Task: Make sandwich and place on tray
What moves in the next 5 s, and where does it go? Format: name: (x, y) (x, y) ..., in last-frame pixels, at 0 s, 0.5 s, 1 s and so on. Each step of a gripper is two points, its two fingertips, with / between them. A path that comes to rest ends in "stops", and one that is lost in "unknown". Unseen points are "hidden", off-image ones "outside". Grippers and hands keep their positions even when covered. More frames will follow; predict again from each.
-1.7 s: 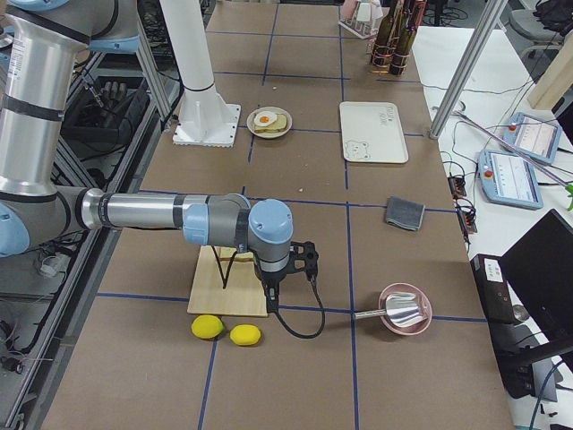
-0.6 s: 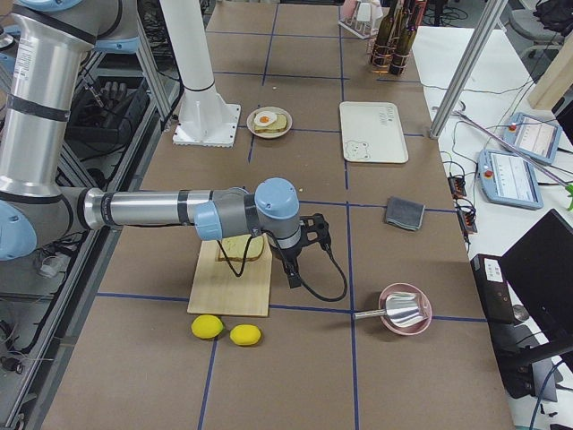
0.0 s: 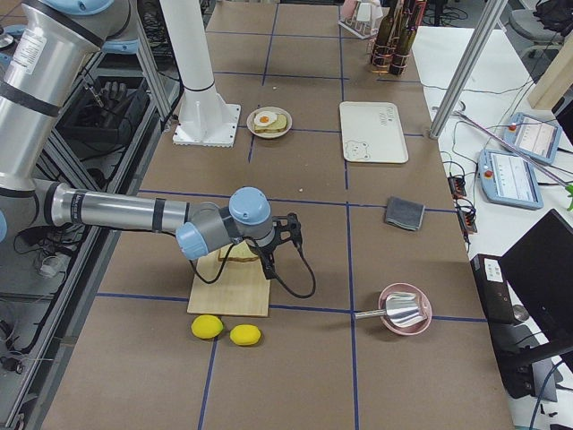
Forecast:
top bread slice: (241, 248) (241, 248) (241, 248) (241, 247) (240, 246) (242, 235) (248, 211) hidden hidden hidden hidden
left gripper: (270, 279)/(271, 274) (259, 273)/(259, 266) (247, 266)/(247, 257) (244, 261)/(244, 253) (244, 257)/(244, 250) (246, 244)/(246, 239) (251, 220)/(251, 215) (263, 177)/(263, 172) (274, 133)/(274, 129) (279, 111)/(279, 107) (275, 118)/(275, 113)

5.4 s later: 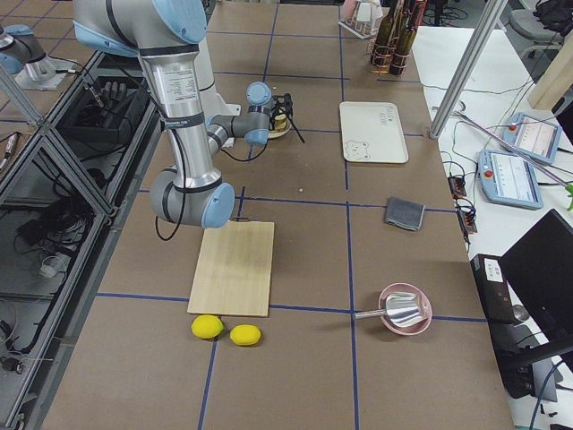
top bread slice: (271, 116) hidden hidden (271, 117) (271, 117) (271, 117) (271, 117) (271, 117) (271, 117) (282, 115) (308, 111)
round white plate: (269, 123) (269, 123) (269, 123) (269, 123) (269, 123) (269, 123) (269, 123) (269, 123) (269, 123) (280, 121) (304, 116)
bread slice with fried egg: (269, 122) hidden hidden (269, 122) (269, 122) (269, 122) (269, 122) (269, 122) (269, 122) (280, 120) (305, 116)
left gripper: (271, 124)/(271, 118) (280, 133)/(281, 127) (295, 150)/(298, 144) (329, 188)/(333, 185) (313, 247)/(315, 243) (295, 288)/(296, 285) (287, 302)/(288, 299) (279, 316)/(280, 313) stops
right gripper: outside outside outside outside outside (307, 48)/(314, 46) (292, 76)/(297, 72) (278, 103)/(280, 99) (273, 109)/(274, 106) (280, 108)/(281, 105) (304, 103)/(304, 100)

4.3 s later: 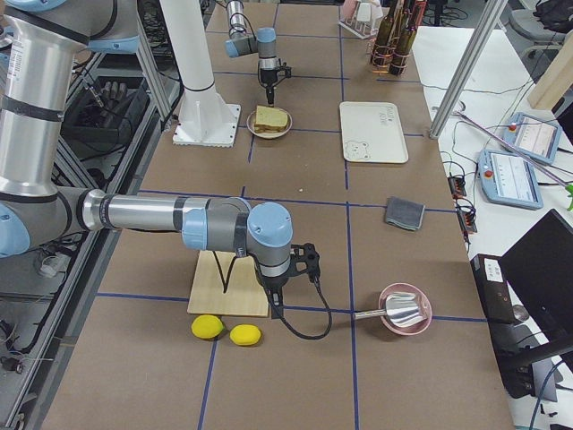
top bread slice: (271, 117) (297, 113) (323, 109) (350, 106) (379, 117) (380, 120) stops
round white plate: (269, 123) (294, 118) (318, 114) (344, 112) (372, 124) (374, 126) stops
bread slice with fried egg: (269, 122) (295, 118) (320, 114) (345, 112) (373, 123) (375, 125) stops
right gripper: (270, 110)/(271, 107) (294, 105)/(294, 102) (317, 100)/(318, 97) (341, 97)/(342, 95) (368, 108)/(369, 106) (367, 101)/(368, 98) (366, 93)/(368, 90) outside outside outside outside

